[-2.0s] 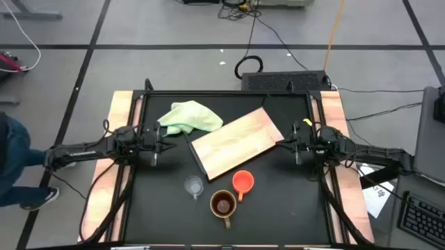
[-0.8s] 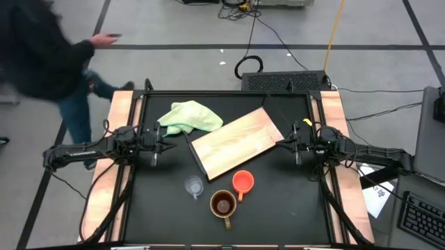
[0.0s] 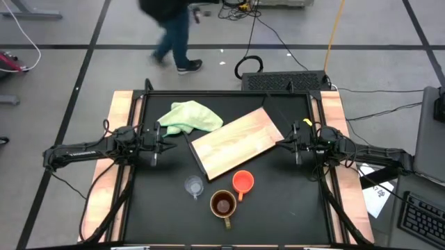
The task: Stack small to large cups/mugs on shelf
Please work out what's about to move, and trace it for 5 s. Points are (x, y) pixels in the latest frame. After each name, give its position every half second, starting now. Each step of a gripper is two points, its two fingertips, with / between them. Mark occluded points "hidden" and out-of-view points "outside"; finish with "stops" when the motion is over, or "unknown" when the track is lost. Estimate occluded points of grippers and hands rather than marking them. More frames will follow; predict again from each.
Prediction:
right gripper: (275, 142)/(275, 144) (275, 142)/(275, 144) (275, 142)/(275, 144) (275, 142)/(275, 144) (275, 142)/(275, 144) (277, 141)/(277, 142) (281, 143)/(281, 145) (274, 150)/(276, 153) (253, 159)/(257, 166) (237, 169)/(243, 178) (225, 180)/(233, 191)

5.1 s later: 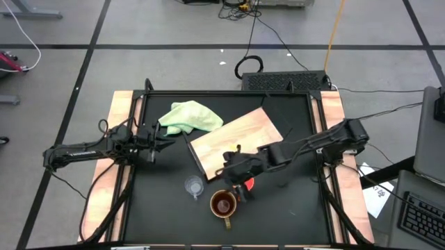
brown ceramic mug: (223, 206) (223, 206) (223, 206) (223, 206) (223, 206) (223, 206) (223, 206) (224, 206) (224, 207) (228, 198) (229, 178)
right gripper: (222, 183)/(231, 194) (223, 186)/(229, 197) (222, 189)/(228, 200) (225, 189)/(226, 201) (229, 189)/(225, 201) (230, 192)/(226, 201) (232, 194)/(227, 201) (232, 195)/(228, 200) (232, 197)/(229, 199) (237, 186)/(235, 188) (238, 164)/(236, 167)

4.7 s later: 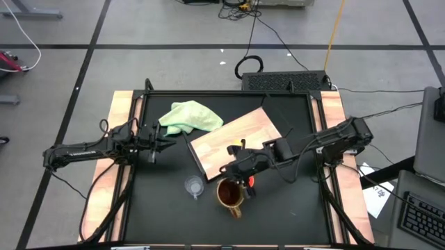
brown ceramic mug: (230, 194) (229, 167) (228, 144) (226, 142) (224, 146) (222, 150) (221, 151) stops
right gripper: (239, 181)/(237, 184) (237, 153)/(235, 155) (236, 129)/(234, 131) (235, 130)/(233, 132) (231, 136)/(229, 138) (229, 140)/(227, 142) (228, 141)/(226, 143) (227, 142)/(225, 144) (228, 142)/(223, 145) (229, 140)/(221, 145) (229, 137)/(219, 142)

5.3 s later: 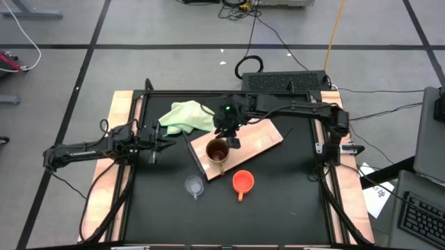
right gripper: (229, 134)/(218, 138) (238, 133)/(229, 137) (248, 150)/(240, 155) (250, 155)/(249, 159) (249, 158)/(251, 162) (248, 165)/(250, 170) (246, 170)/(247, 175) (252, 170)/(245, 175) (252, 172)/(244, 176) stops

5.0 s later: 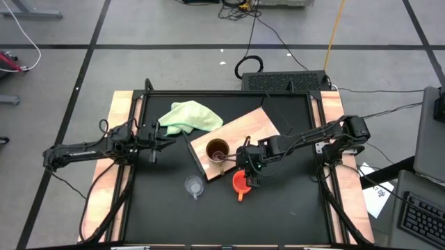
orange plastic cup: (243, 183) (243, 183) (244, 185) (246, 186) (247, 185) (246, 184) (250, 183) (253, 178) (256, 166) (258, 155) (251, 149)
right gripper: (252, 174)/(244, 178) (251, 175)/(244, 179) (251, 176)/(246, 179) (251, 176)/(248, 179) (252, 176)/(249, 178) (251, 172)/(249, 174) (253, 170)/(251, 172) (255, 164)/(254, 166) (257, 152)/(256, 154) (258, 141)/(257, 143) (252, 137)/(251, 139)

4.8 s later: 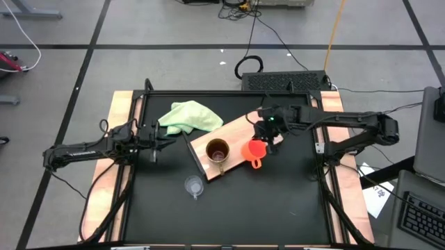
orange plastic cup: (254, 151) (248, 146) (247, 144) (245, 143) (243, 142) (243, 142) (238, 144) stops
right gripper: (254, 138)/(253, 140) (250, 134)/(248, 136) (250, 133)/(248, 135) (249, 132)/(247, 134) (248, 132)/(245, 134) (248, 131)/(243, 135) (243, 132)/(235, 135) (243, 133)/(235, 137) (245, 133)/(237, 137) (247, 130)/(241, 135) (251, 133)/(249, 137)

